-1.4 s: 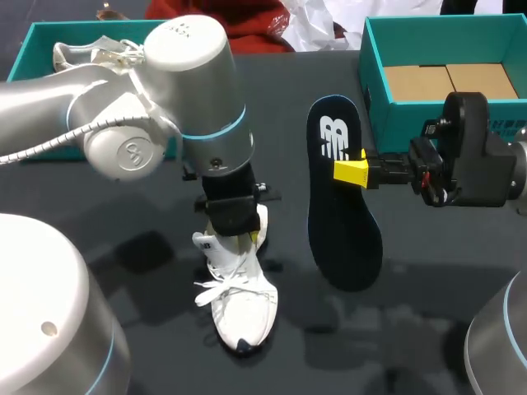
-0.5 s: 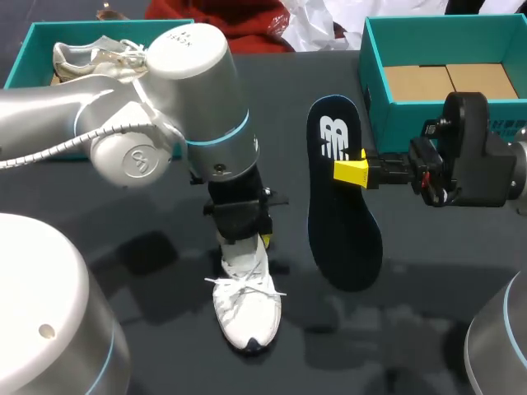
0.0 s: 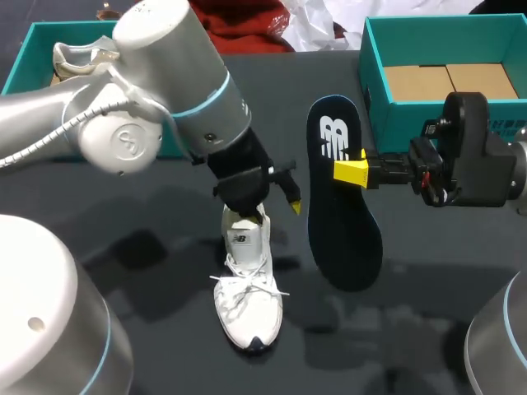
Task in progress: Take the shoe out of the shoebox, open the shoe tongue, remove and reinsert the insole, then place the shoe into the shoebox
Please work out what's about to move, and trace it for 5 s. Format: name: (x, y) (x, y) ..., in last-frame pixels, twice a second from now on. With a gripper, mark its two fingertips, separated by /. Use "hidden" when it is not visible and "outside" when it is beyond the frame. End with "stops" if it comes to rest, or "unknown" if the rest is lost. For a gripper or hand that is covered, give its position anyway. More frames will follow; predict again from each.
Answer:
black and blue insole: (341, 194) (341, 194) (341, 194) (345, 187) (355, 169) (365, 151) (367, 136) (355, 126) (343, 115) (326, 117) (309, 116)
robot's left gripper: (294, 212)/(263, 222) (301, 161)/(262, 188) (288, 120)/(265, 159) (274, 90)/(265, 136) (264, 71)/(260, 117) (264, 70)/(260, 116) (264, 70)/(260, 116) (264, 70)/(260, 116) (264, 70)/(259, 116) (280, 77)/(275, 117) (293, 87)/(289, 109)
robot's right gripper: (333, 170)/(332, 168) (333, 170)/(332, 168) (333, 170)/(332, 168) (333, 170)/(332, 168) (335, 169)/(335, 167) (361, 132)/(361, 131) (361, 94)/(361, 95) (351, 89)/(350, 91) (331, 69)/(331, 71) (316, 69)/(316, 71) (300, 73)/(300, 76)

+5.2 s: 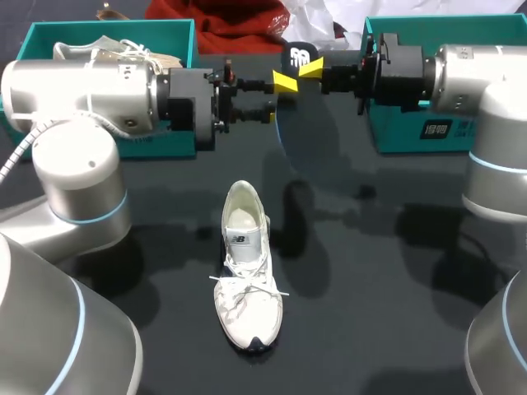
black and blue insole: (306, 115) (300, 113) (292, 113) (273, 117) (246, 123) (229, 130) (222, 119) (224, 96) (225, 78) (228, 78) (231, 77)
robot's left gripper: (296, 90)/(293, 108) (299, 95)/(296, 110) (295, 105)/(295, 107) (278, 111)/(277, 113) (242, 116)/(242, 118) (222, 123)/(222, 126) (229, 117)/(229, 120) (225, 93)/(226, 96) (225, 87)/(226, 90) (229, 86)/(229, 88) (232, 87)/(232, 88)
robot's right gripper: (298, 73)/(298, 76) (294, 74)/(294, 77) (288, 76)/(288, 79) (292, 63)/(291, 96) (308, 72)/(305, 114) (314, 75)/(311, 117) stops

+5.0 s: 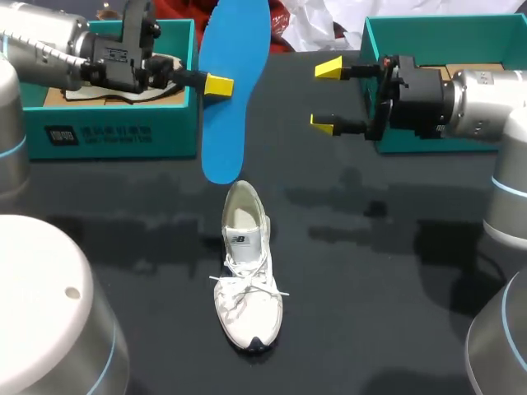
black and blue insole: (231, 77) (233, 90) (234, 103) (236, 114) (238, 116) (241, 121) stops
robot's left gripper: (232, 87)/(232, 88) (237, 93)/(237, 91) (238, 102)/(238, 100) (237, 108)/(237, 106) (240, 109)/(240, 107) (243, 112)/(243, 110) stops
robot's right gripper: (314, 74)/(311, 117) (314, 74)/(311, 117) (314, 73)/(316, 115) (313, 59)/(328, 102) (310, 38)/(339, 83) (292, 23)/(336, 63) (267, 17)/(322, 46) (238, 19)/(300, 34) (216, 27)/(279, 35) (201, 34)/(264, 38) (200, 33)/(263, 38)

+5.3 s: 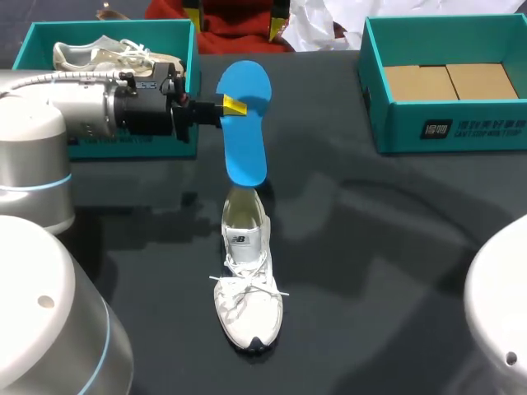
black and blue insole: (244, 122) (242, 119) (240, 116) (237, 111) (234, 105) (229, 95) (224, 80) (218, 68) (214, 67) (205, 67) (198, 77)
robot's left gripper: (246, 113)/(246, 110) (245, 112)/(245, 110) (242, 109)/(243, 107) (239, 106)/(239, 104) (237, 102)/(237, 101) (232, 95)/(232, 94) (224, 83)/(224, 83) (221, 79)/(221, 81) (216, 81)/(216, 83) (210, 79)/(210, 82) (204, 87)/(204, 91)
robot's right gripper: (203, 33)/(265, 40) (218, 34)/(280, 48) (242, 41)/(300, 62) (260, 46)/(312, 74) (271, 54)/(316, 89) (283, 63)/(319, 103) (291, 68)/(317, 112) (298, 71)/(313, 115) (301, 75)/(310, 119) stops

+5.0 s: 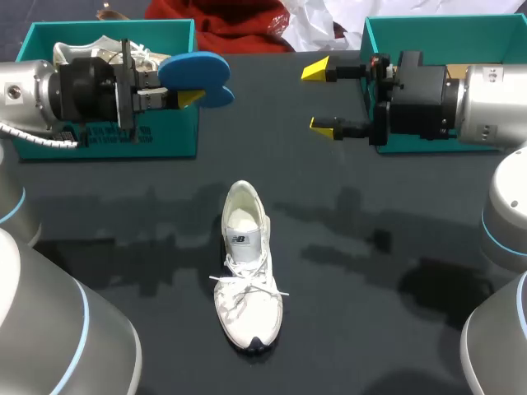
black and blue insole: (198, 77) (198, 97) (199, 107) (204, 112) (212, 114) (219, 114) (226, 110) (232, 108) (234, 108) (237, 108) (243, 109)
robot's left gripper: (204, 87)/(204, 91) (203, 97)/(203, 100) (202, 104)/(202, 107) (201, 105)/(201, 108) (212, 107)/(212, 110) (222, 107)/(222, 109) (229, 101)/(229, 103) (233, 100)/(233, 102) (236, 101)/(236, 103) stops
robot's right gripper: (302, 77)/(310, 120) (303, 77)/(311, 120) (302, 76)/(310, 120) (302, 76)/(310, 120) (292, 88)/(302, 125) (277, 94)/(286, 125) (261, 100)/(270, 128) (239, 105)/(245, 124) (230, 113)/(234, 124) (229, 117)/(232, 125) (229, 124)/(230, 125)

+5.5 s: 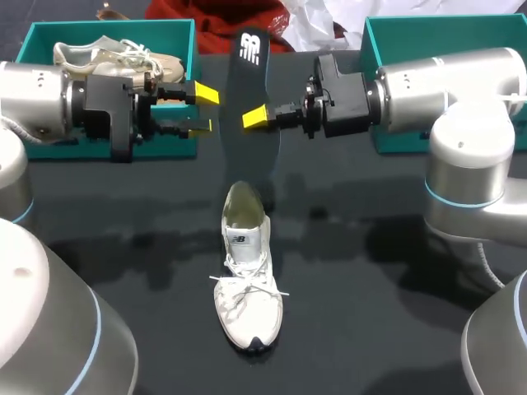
black and blue insole: (249, 110) (252, 110) (252, 108) (254, 108) (259, 110) (255, 114) (248, 119) (241, 134) (240, 141) (243, 145) (245, 148)
robot's left gripper: (216, 101)/(210, 125) (209, 98)/(200, 132) (192, 89)/(179, 135) (195, 93)/(174, 141) (199, 114)/(179, 161) (200, 139)/(181, 182) (202, 149)/(184, 190) (196, 168)/(186, 205) (195, 176)/(188, 214) (205, 193)/(197, 231) (209, 199)/(202, 237)
robot's right gripper: (243, 123)/(244, 124) (248, 124)/(248, 126) (245, 121)/(246, 122) (247, 123)/(248, 124) (254, 132)/(255, 132) (250, 135)/(251, 135) (240, 145)/(241, 145) (233, 160)/(234, 160) (234, 165)/(235, 165) (234, 171)/(235, 170) (239, 174)/(239, 174)

